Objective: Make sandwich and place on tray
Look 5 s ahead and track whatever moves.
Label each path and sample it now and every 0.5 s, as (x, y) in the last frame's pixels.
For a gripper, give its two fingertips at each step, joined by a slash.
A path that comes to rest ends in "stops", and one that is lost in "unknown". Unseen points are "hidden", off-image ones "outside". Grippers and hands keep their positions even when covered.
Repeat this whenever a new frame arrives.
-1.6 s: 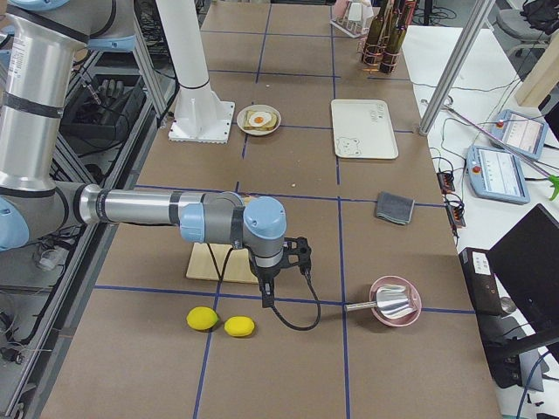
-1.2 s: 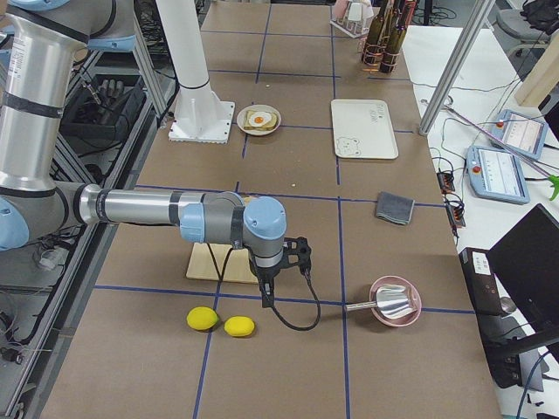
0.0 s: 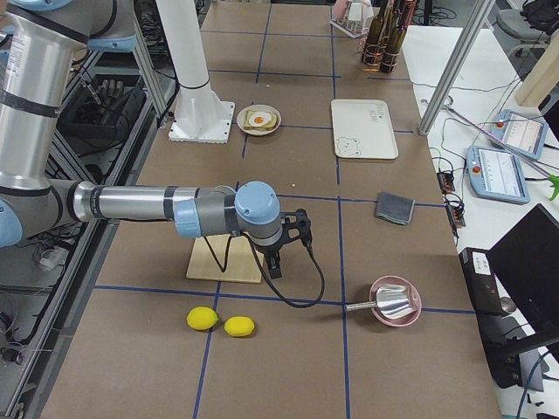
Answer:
bread slice: hidden hidden hidden (238, 218) (238, 218) (238, 218) (238, 218) (238, 218) (239, 213) (242, 193) (245, 172)
robot's right gripper: (271, 241)/(277, 271) (263, 226)/(267, 253) (252, 212)/(253, 239) (249, 210)/(249, 232) (245, 217)/(245, 237) (243, 216)/(244, 233) (242, 217)/(243, 232) (242, 219)/(242, 230) (242, 224)/(242, 225) (240, 212)/(240, 213) (245, 181)/(245, 182)

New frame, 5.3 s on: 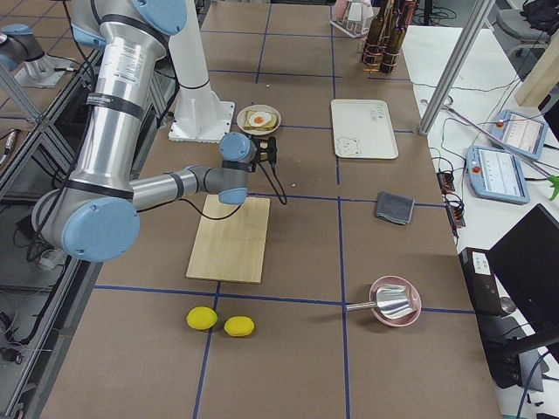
bread slice: (246, 158) (252, 140) (258, 122) (259, 115) stops
robot's left gripper: outside outside outside outside outside outside outside outside (300, 21)/(291, 20) (277, 66)/(273, 68) (269, 99)/(267, 102)
robot's right gripper: (255, 158)/(255, 159) (264, 127)/(264, 128) (260, 111)/(260, 112) (261, 114)/(261, 115) (266, 114)/(265, 124) (279, 114)/(277, 133) (296, 146)/(298, 165) (300, 199)/(307, 221) (287, 240)/(296, 267) (269, 261)/(275, 290) (267, 264)/(271, 294)

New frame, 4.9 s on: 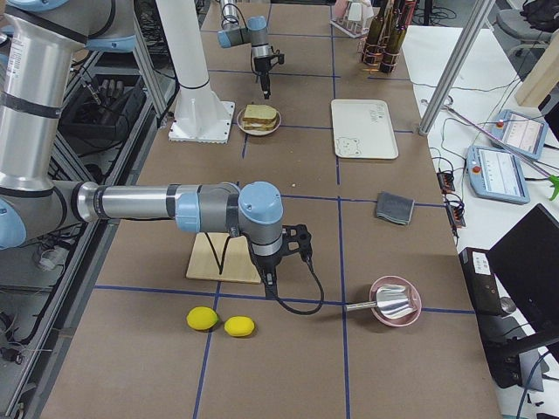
bread slice: (259, 113) (259, 113) (259, 113) (259, 113) (285, 110) (316, 107) (347, 103) (357, 108) (366, 113) stops
white plate with toast and fried egg: (259, 120) (259, 120) (259, 120) (259, 120) (284, 118) (315, 115) (346, 112) (356, 116) (364, 121) stops
robot's left gripper: (269, 95)/(268, 98) (267, 105)/(267, 108) (265, 108)/(264, 110) (262, 110)/(262, 110) (264, 106)/(264, 107) (297, 99)/(297, 99) (345, 97)/(345, 97) (366, 101)/(366, 101) (369, 95)/(368, 100) (359, 66)/(356, 73) (338, 24)/(332, 32)

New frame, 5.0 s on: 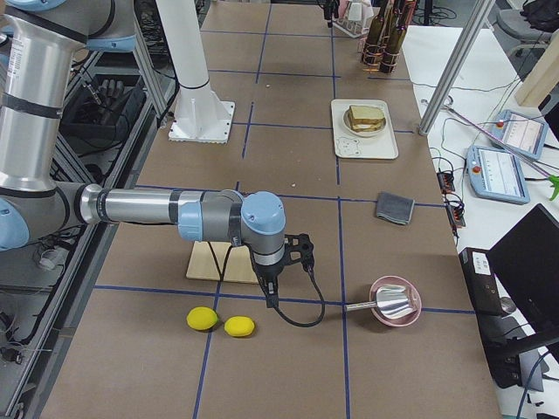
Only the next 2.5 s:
robot's left gripper: (337, 21)/(331, 29) (321, 1)/(315, 9) outside outside stops

